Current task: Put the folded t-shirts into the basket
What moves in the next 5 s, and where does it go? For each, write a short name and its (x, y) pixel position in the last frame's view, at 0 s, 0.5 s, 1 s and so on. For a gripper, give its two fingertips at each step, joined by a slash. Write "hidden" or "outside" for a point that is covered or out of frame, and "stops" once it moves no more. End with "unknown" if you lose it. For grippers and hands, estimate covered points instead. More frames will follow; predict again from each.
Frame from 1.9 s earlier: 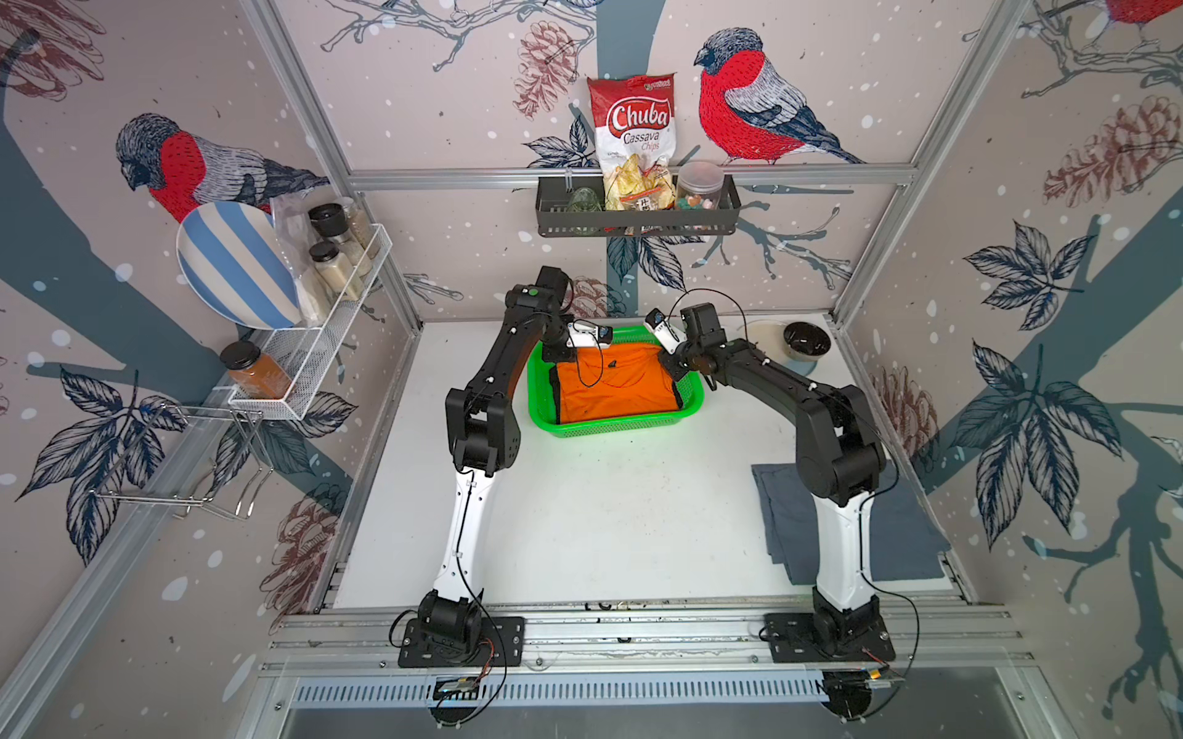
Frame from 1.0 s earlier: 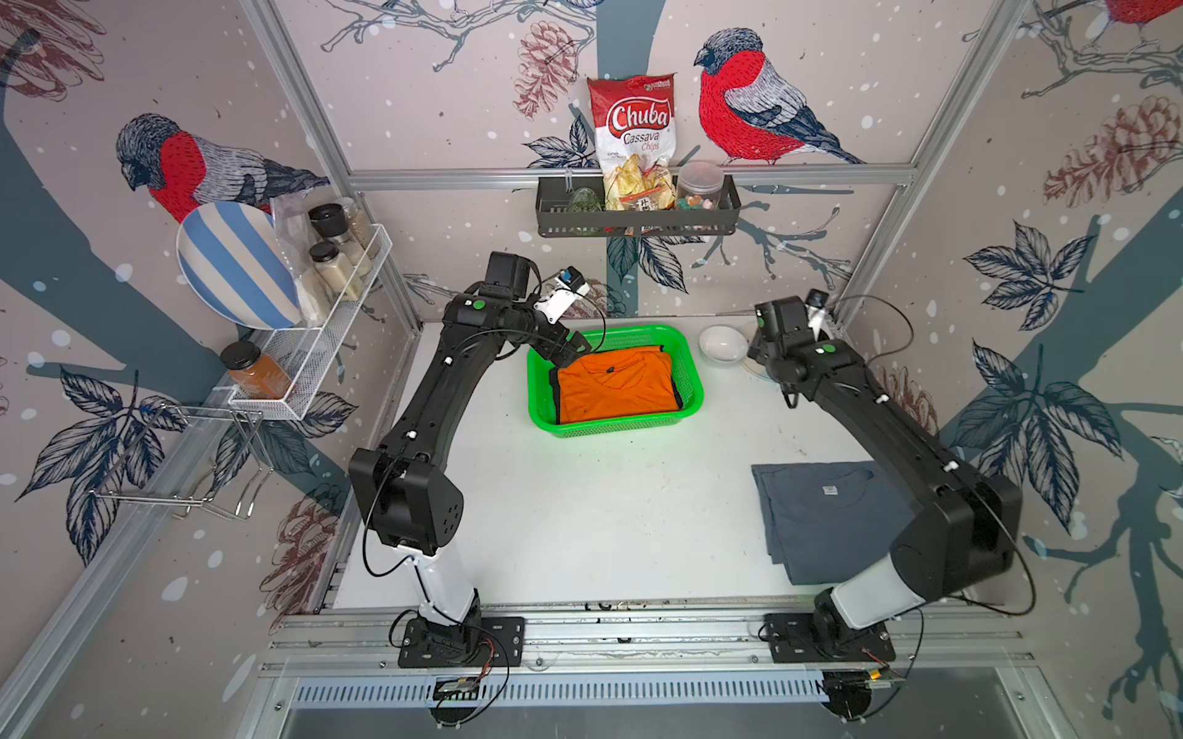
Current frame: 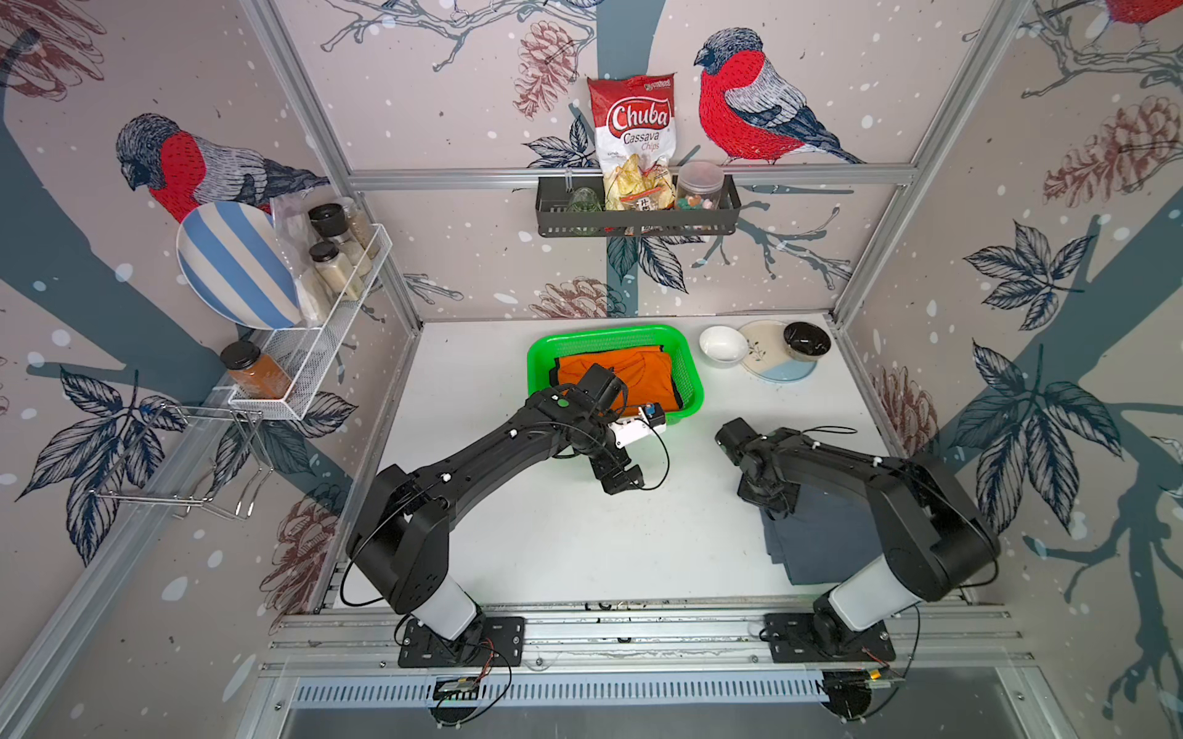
gray folded t-shirt: (848, 521) (762, 508) (747, 510) (747, 510) (747, 510) (747, 510) (747, 510) (746, 510) (745, 504) (746, 500) (739, 495)
robot's left gripper: (623, 443)/(641, 484) (614, 447)/(634, 484) (630, 446)/(650, 482) (654, 438)/(677, 472) (655, 455)/(677, 489) (662, 459)/(681, 487) (666, 461)/(685, 494) (665, 475)/(678, 510) (666, 470)/(680, 506) (660, 473)/(672, 502) (669, 494)/(670, 497)
robot's right gripper: (769, 503)/(774, 504) (690, 500)/(697, 503) (728, 441)/(757, 465) (785, 422)/(816, 459) (763, 430)/(789, 457) (763, 438)/(781, 457) (776, 449)/(777, 451) (773, 441)/(774, 442) (775, 435)/(776, 436) (782, 431)/(783, 433) (781, 426)/(782, 428)

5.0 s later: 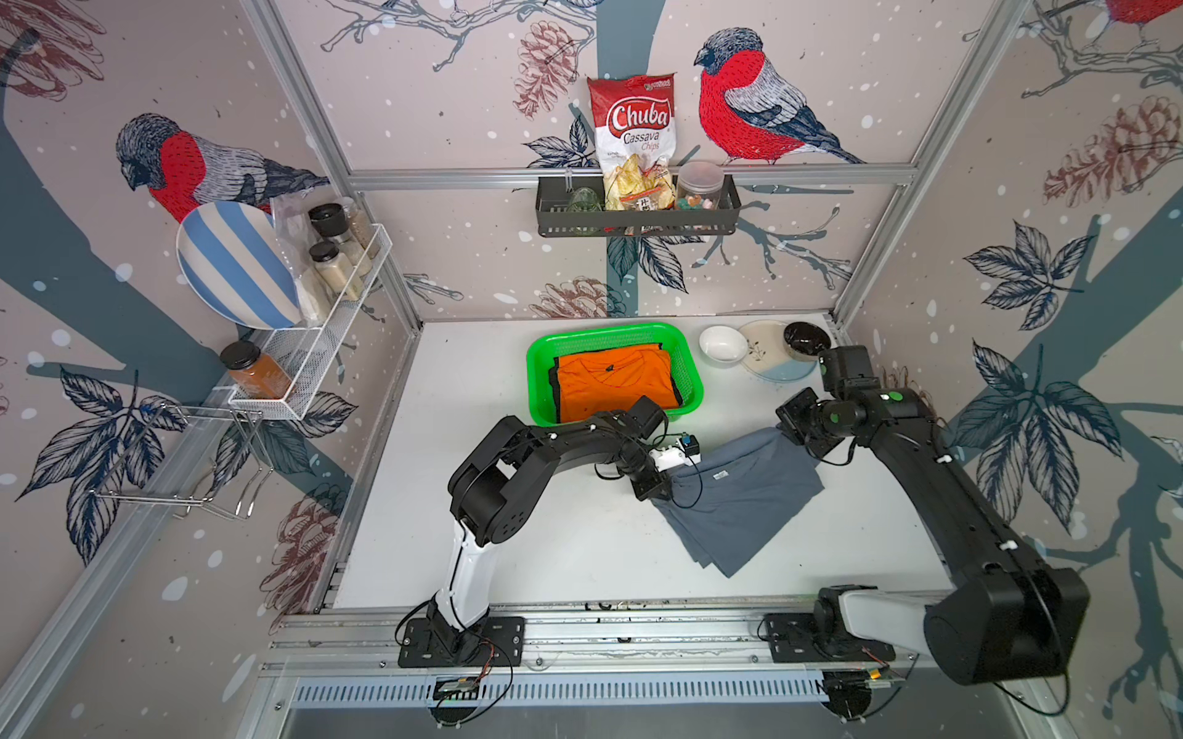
gray folded t-shirt: (739, 495) (695, 469) (625, 419) (621, 404) (618, 390) (616, 380) stops
robot's left gripper: (669, 494)/(670, 497) (642, 471)/(643, 474) (569, 412)/(570, 416) (560, 380)/(561, 383) (559, 366)/(560, 368) (562, 361)/(563, 364) (550, 325)/(568, 359) (505, 298)/(543, 325) (460, 366)/(510, 372) (470, 442)/(514, 444) (472, 428)/(516, 431)
robot's right gripper: (781, 426)/(782, 428) (749, 401)/(750, 403) (691, 366)/(692, 368) (671, 339)/(672, 341) (670, 340)/(671, 342) (669, 340)/(669, 341) (669, 307)/(674, 341) (705, 287)/(721, 331) (731, 363)/(774, 370) (770, 438)/(823, 441) (777, 433)/(827, 437)

